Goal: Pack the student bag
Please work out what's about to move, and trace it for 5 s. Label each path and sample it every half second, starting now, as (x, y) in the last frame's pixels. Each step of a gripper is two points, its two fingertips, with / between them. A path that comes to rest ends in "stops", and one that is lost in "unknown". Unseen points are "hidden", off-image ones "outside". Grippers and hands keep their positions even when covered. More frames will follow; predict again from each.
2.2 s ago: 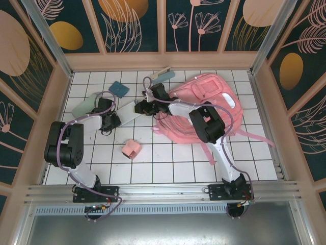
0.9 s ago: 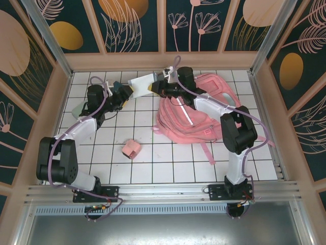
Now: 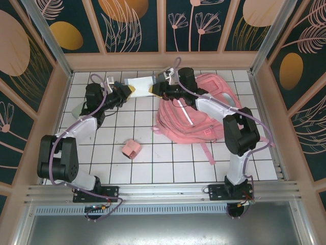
white notebook: (140, 87) (139, 90) (138, 92) (138, 93) (138, 99) (159, 101) hidden hidden hidden hidden hidden
pink backpack: (199, 110) (199, 110) (199, 110) (199, 110) (193, 106) (191, 102) stops
robot's left gripper: (133, 90)/(133, 89) (130, 93)/(131, 92) (130, 95)/(130, 94) (130, 96)/(130, 95) (130, 101)/(131, 100) (147, 105)/(148, 104) (181, 103)/(181, 102) (193, 108)/(195, 107) (191, 109)/(198, 105) (185, 106)/(195, 101) (158, 103)/(169, 97)
robot's right gripper: (150, 90)/(153, 92) (167, 99)/(174, 98) (172, 112)/(179, 110) (176, 114)/(176, 113) (180, 91)/(180, 91) (186, 80)/(186, 80) (186, 76)/(187, 76) (187, 77)/(187, 77) (189, 77)/(189, 77) (190, 76)/(190, 76) (189, 79)/(189, 79)

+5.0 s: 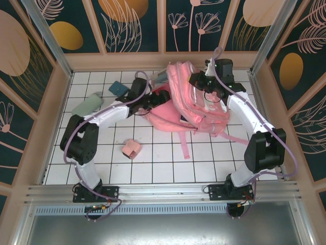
pink backpack: (189, 101) (187, 105) (187, 106) stops
green pencil case: (87, 107) (87, 107) (88, 108) (90, 108) (94, 107) (98, 107) (101, 111) (101, 112) (111, 118) (117, 121) (119, 126)
robot's left gripper: (159, 103)/(169, 98) (140, 96)/(151, 90) (103, 96)/(115, 87) (81, 109)/(91, 97) (83, 107)/(92, 96) (99, 119)/(105, 106) (93, 105)/(101, 93) (89, 108)/(100, 98) (101, 114)/(109, 103) (102, 114)/(113, 104) (102, 121)/(113, 113)
robot's right gripper: (189, 79)/(190, 79) (182, 88)/(183, 88) (179, 91)/(179, 91) (178, 91)/(178, 91) (178, 91)/(178, 91) (177, 91)/(177, 92) (175, 93)/(175, 93) stops

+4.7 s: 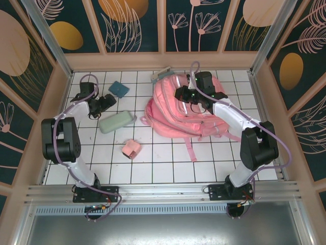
green pencil case: (116, 121) (120, 129) (121, 130) (121, 130) (122, 126) (137, 119) (155, 110) (171, 104) (174, 107) stops
robot's left gripper: (101, 111)/(113, 103) (105, 130)/(116, 121) (110, 127)/(125, 120) (114, 131)/(131, 129) (116, 129)/(128, 129) (127, 110)/(138, 107) (151, 102)/(161, 98) (171, 106)/(181, 102) (172, 110)/(187, 104) (162, 105)/(177, 100) (137, 107)/(154, 103)
robot's right gripper: (175, 94)/(175, 94) (176, 96)/(176, 96) (175, 96)/(176, 96) (175, 96)/(175, 96) (175, 96)/(175, 97) (178, 92)/(178, 92) (183, 86)/(183, 86) stops

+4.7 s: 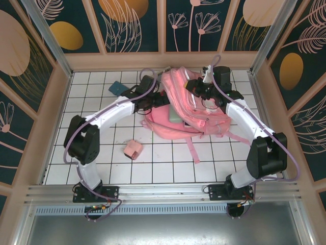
pink pencil sharpener: (133, 150) (133, 150) (133, 150) (133, 151) (134, 151) hidden hidden hidden hidden hidden (161, 121)
robot's left gripper: (153, 104)/(169, 99) (133, 113)/(150, 111) (126, 134)/(143, 135) (127, 149)/(144, 152) (128, 151)/(139, 153) (137, 129)/(148, 130) (153, 112)/(164, 113) (156, 119)/(166, 119) (156, 126)/(166, 126) (153, 125)/(169, 126) (144, 107)/(161, 107)

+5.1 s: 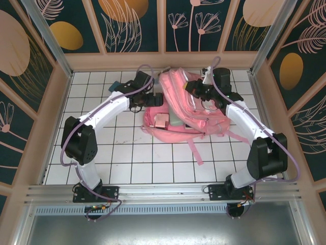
blue and beige stapler: (162, 76) (162, 76) (162, 76) (162, 76) (162, 76) (161, 77) (160, 77) (155, 84) (148, 97) (145, 104) (144, 104)
robot's left gripper: (141, 102)/(158, 101) (141, 79)/(154, 77) (145, 76)/(158, 74) (144, 82)/(155, 78) (136, 96)/(148, 92) (139, 85)/(152, 81) (145, 77)/(156, 73) (139, 86)/(151, 81) (131, 107)/(143, 102) (132, 102)/(143, 99) (136, 101)/(140, 101)

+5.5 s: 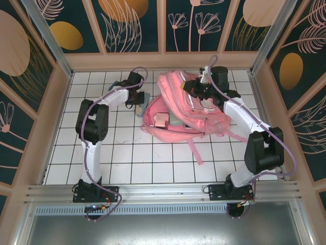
blue and beige stapler: (143, 105) (152, 104) (161, 104) (159, 106) stops
dark blue wallet: (119, 89) (119, 89) (119, 89) (119, 89) (119, 89) hidden hidden (119, 89) (120, 89) (123, 88) (132, 85)
robot's left gripper: (137, 101)/(138, 101) (144, 91)/(144, 91) (158, 98)/(158, 98) (155, 97)/(155, 97) (154, 106)/(155, 106) (151, 104)/(160, 105) (131, 89)/(141, 87) (113, 89)/(123, 85) (114, 94)/(120, 90) (118, 91)/(118, 90) (122, 88)/(123, 88)

